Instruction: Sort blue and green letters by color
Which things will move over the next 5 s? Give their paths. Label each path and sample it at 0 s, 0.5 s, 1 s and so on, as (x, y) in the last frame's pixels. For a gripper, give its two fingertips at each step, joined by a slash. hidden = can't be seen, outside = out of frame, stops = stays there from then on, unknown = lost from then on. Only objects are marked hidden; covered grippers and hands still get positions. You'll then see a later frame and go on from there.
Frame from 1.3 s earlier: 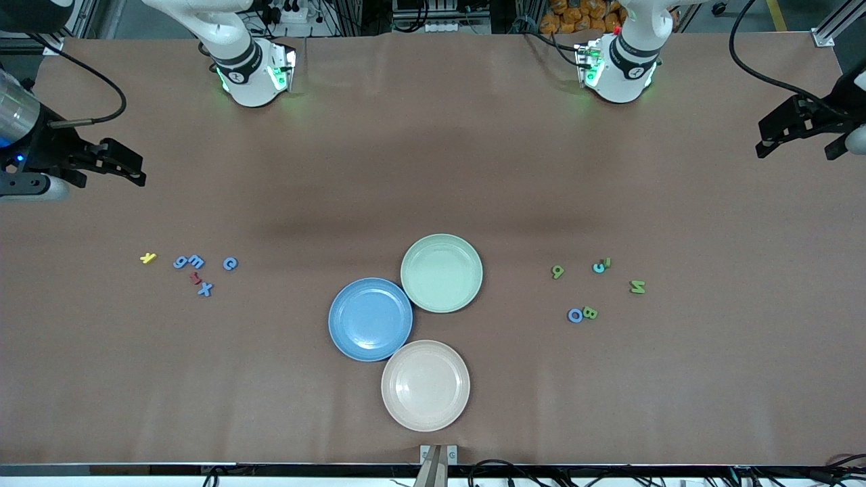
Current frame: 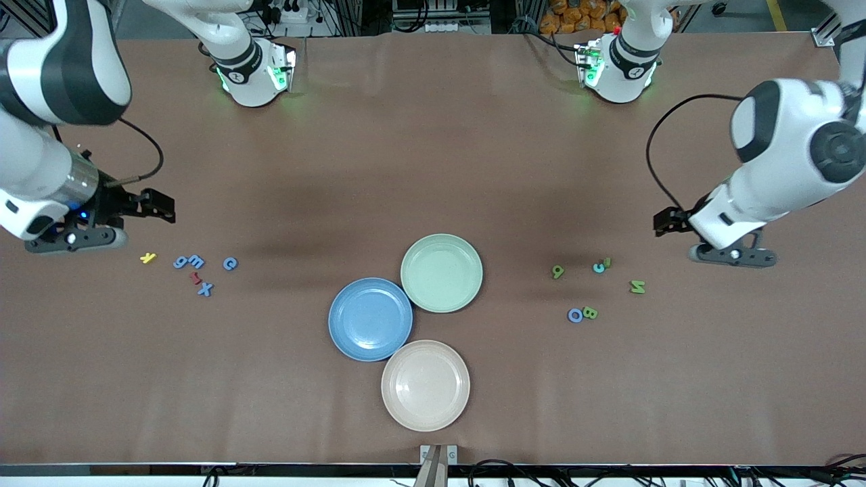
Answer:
robot's left gripper: (661, 233)/(702, 236) (625, 254)/(659, 259) (607, 263)/(633, 267) (604, 263)/(627, 267) (604, 264)/(622, 267) (604, 264)/(617, 266) (608, 266)/(611, 267) (593, 258)/(597, 258) (527, 243)/(531, 243) (476, 251)/(480, 251) (453, 263)/(458, 263)
robot's right gripper: (124, 223)/(172, 217) (137, 262)/(176, 246) (159, 288)/(187, 261) (161, 292)/(184, 263) (163, 286)/(186, 259) (159, 284)/(181, 257) (166, 275)/(187, 248) (170, 275)/(192, 248) (171, 274)/(191, 250) (176, 268)/(185, 257) (162, 274)/(171, 263)

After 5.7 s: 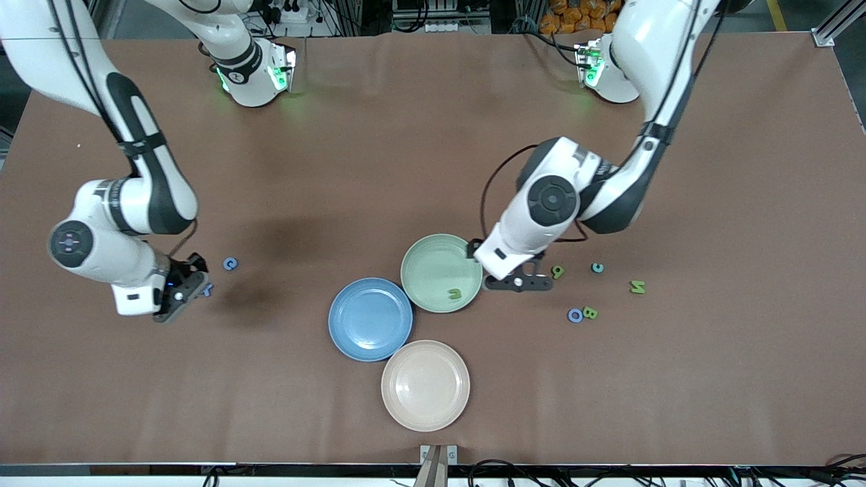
robot's left gripper: (478, 259)/(517, 260) (573, 267)/(610, 284) (590, 286)/(623, 310) (583, 298)/(611, 320) (581, 301)/(608, 319) (578, 303)/(603, 320) (578, 303)/(602, 319) (578, 304)/(600, 319) (582, 310)/(594, 318) (582, 316)/(595, 324) (530, 294)/(544, 300)
robot's right gripper: (195, 294)/(206, 283) (274, 288)/(286, 279) (319, 307)/(333, 301) (343, 313)/(357, 307) (298, 316)/(332, 306) (234, 303)/(269, 289) (210, 281)/(241, 262) (203, 277)/(228, 253) (184, 270)/(208, 244) stops

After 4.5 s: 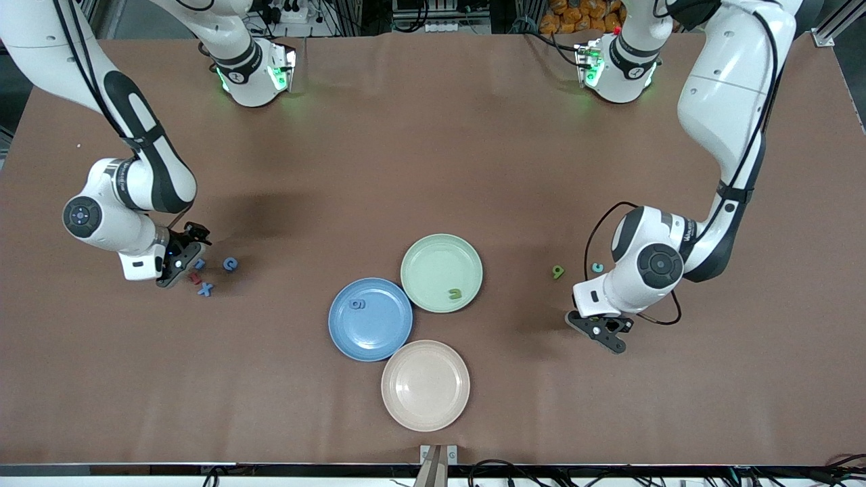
robot's left gripper: (583, 316)/(595, 324) (536, 296)/(549, 302) (460, 258)/(474, 260) (444, 257)/(465, 259) (490, 281)/(529, 286) (580, 286)/(617, 294) (625, 282)/(656, 284) (636, 279)/(665, 281) (633, 281)/(660, 283) (630, 287)/(655, 290) (633, 290)/(647, 291)
robot's right gripper: (183, 269)/(207, 243) (187, 271)/(211, 246) (187, 271)/(211, 246) (191, 268)/(202, 256) (190, 269)/(197, 261) (225, 282)/(232, 274) (296, 286)/(305, 280) (336, 289)/(346, 284) (351, 296)/(361, 292) (342, 306)/(366, 295) (269, 313)/(303, 297)

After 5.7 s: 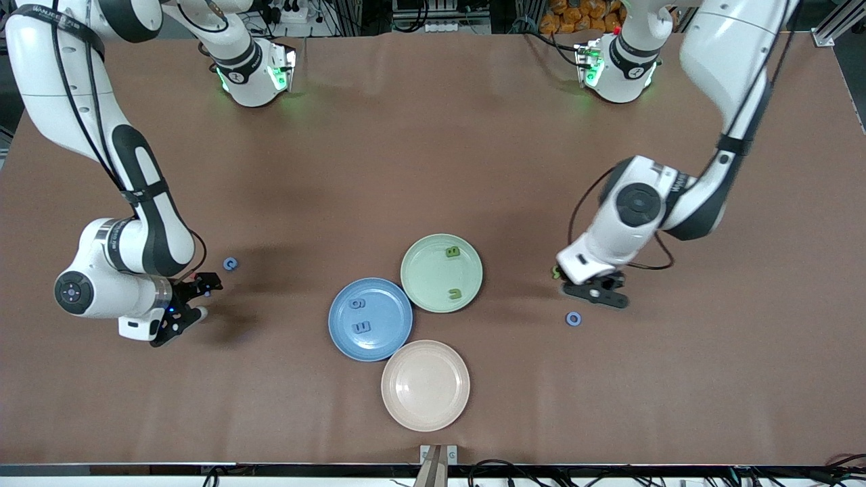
robot's left gripper: (571, 286)/(585, 290) (481, 271)/(495, 274) (454, 279)/(480, 284) (491, 274)/(528, 287) (529, 269)/(562, 287) (553, 265)/(584, 283) (548, 260)/(576, 277) (550, 262)/(570, 274) (553, 268)/(562, 274) (543, 279)/(553, 282) (467, 259)/(478, 260)
robot's right gripper: (190, 306)/(219, 286) (196, 285)/(228, 274) (187, 282)/(220, 278) (202, 288)/(234, 288) (201, 288)/(233, 288) (211, 289)/(243, 289) (206, 288)/(238, 290) (199, 289)/(231, 292) (201, 287)/(233, 291) (205, 287)/(235, 289) (216, 289)/(227, 290)

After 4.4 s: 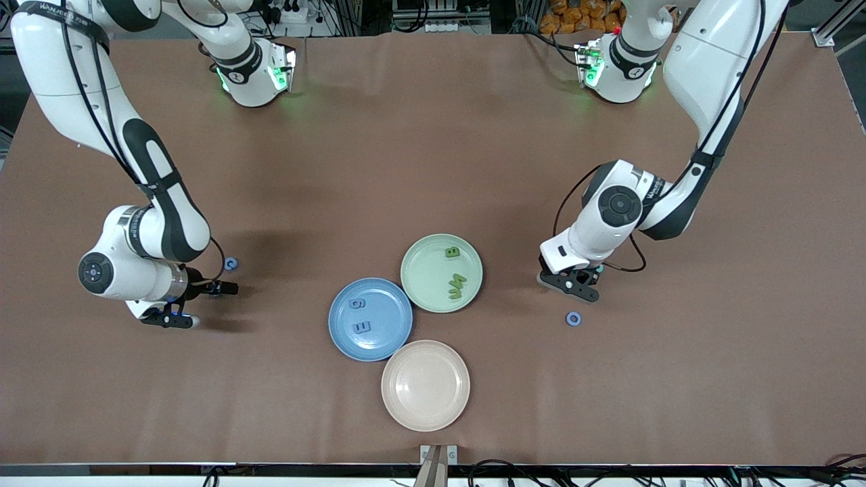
blue letter X: (214, 288) hidden hidden hidden hidden (383, 329) stops
robot's left gripper: (551, 279)/(561, 283) (489, 267)/(501, 268) (442, 253)/(454, 253) (445, 276)/(480, 277) (524, 291)/(571, 287) (597, 272)/(648, 267) (681, 235)/(735, 233) (696, 224)/(751, 221) (695, 219)/(750, 216) (698, 213)/(753, 210) (696, 209)/(752, 207)
robot's right gripper: (204, 286)/(235, 289) (214, 289)/(227, 290) (225, 292)/(235, 292) (287, 302)/(298, 304) (343, 308)/(354, 312) (336, 304)/(363, 318) (266, 301)/(300, 307) (232, 270)/(265, 266) (220, 267)/(252, 258) (216, 267)/(248, 257) (221, 267)/(241, 261)

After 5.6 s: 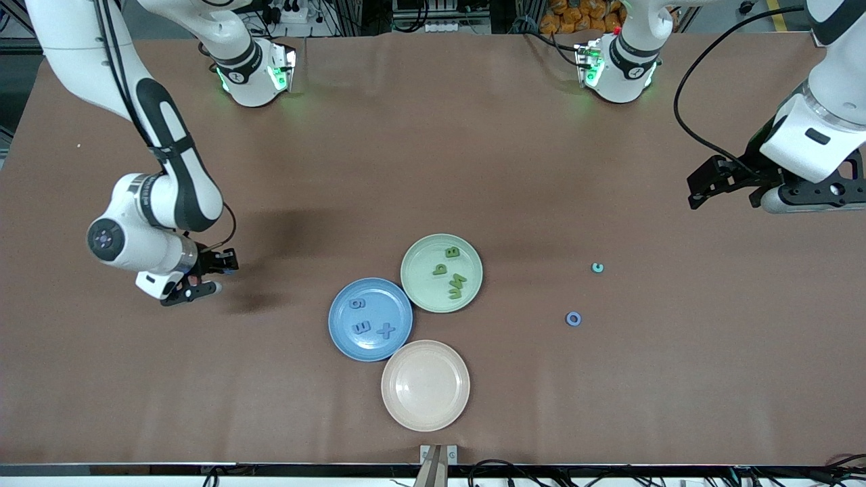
robot's left gripper: (693, 205)/(749, 203) (702, 196)/(758, 193) (708, 192)/(764, 189) (708, 191)/(764, 189) (714, 192)/(770, 190) (712, 192)/(769, 190) (713, 182)/(770, 180) (714, 173)/(771, 171) stops
robot's right gripper: (223, 269)/(235, 265) (288, 286)/(301, 284) (346, 298)/(357, 299) (334, 300)/(363, 304) (282, 303)/(314, 303) (229, 309)/(265, 306) (218, 264)/(255, 258) (200, 231)/(238, 226) (171, 214)/(213, 209) (116, 197)/(166, 191) (82, 179)/(136, 174)

